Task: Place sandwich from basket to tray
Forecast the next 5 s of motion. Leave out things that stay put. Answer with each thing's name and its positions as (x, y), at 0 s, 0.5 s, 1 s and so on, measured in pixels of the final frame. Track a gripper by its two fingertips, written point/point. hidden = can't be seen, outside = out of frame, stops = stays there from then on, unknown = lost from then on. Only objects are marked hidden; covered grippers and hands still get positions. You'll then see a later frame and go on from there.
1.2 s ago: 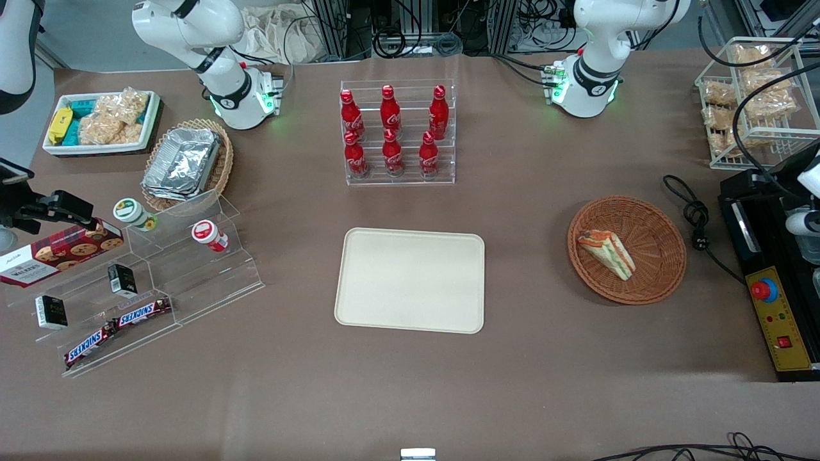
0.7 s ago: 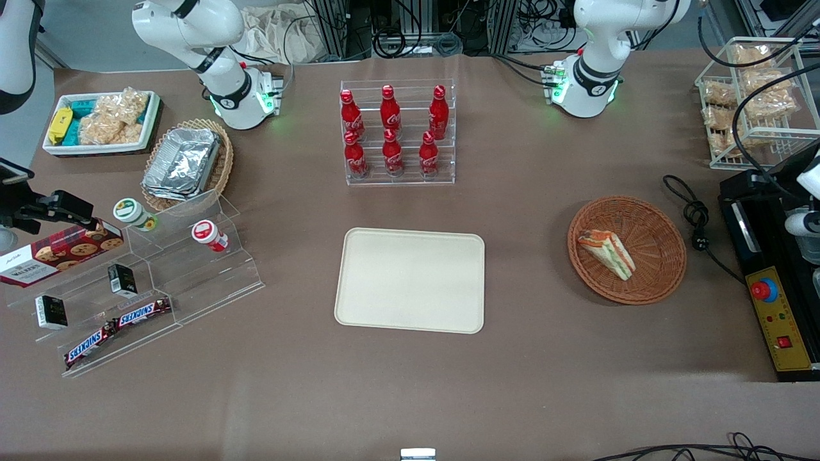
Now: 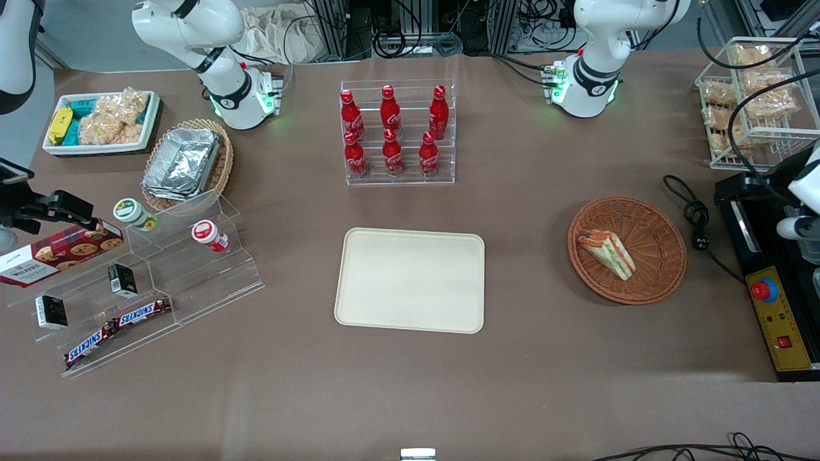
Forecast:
wrapped triangular sandwich: (607, 252) (607, 252) (607, 252) (607, 252) (617, 251) (639, 247) (660, 243) (632, 248) (552, 267) (486, 283) (470, 283)
gripper: (716, 203)/(769, 205) (678, 226)/(723, 224) (628, 254)/(664, 243) (608, 265)/(637, 247) (603, 257)/(625, 242) (617, 258)/(625, 252) (663, 236)/(669, 234) (639, 239)/(646, 239) (545, 264)/(552, 264) (477, 276)/(483, 276) (468, 277)/(474, 278)

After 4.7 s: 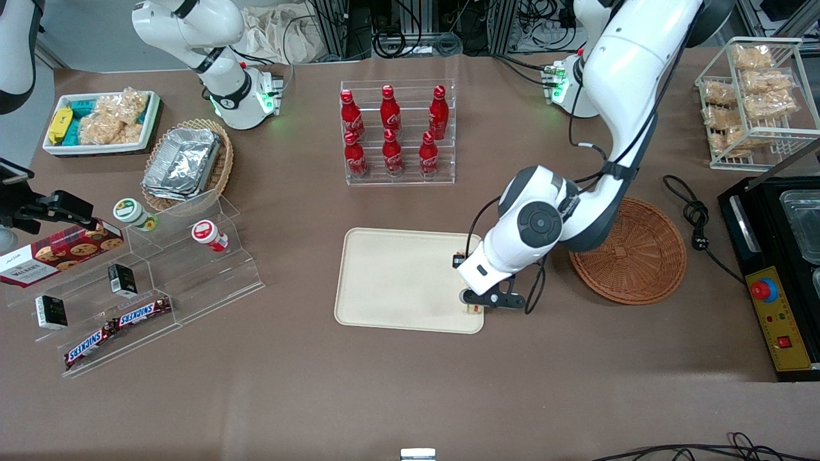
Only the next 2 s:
gripper: (468, 277)/(474, 278) (462, 278)/(477, 279) (453, 279)/(487, 281) (494, 278)/(532, 276) (596, 252)/(640, 253)

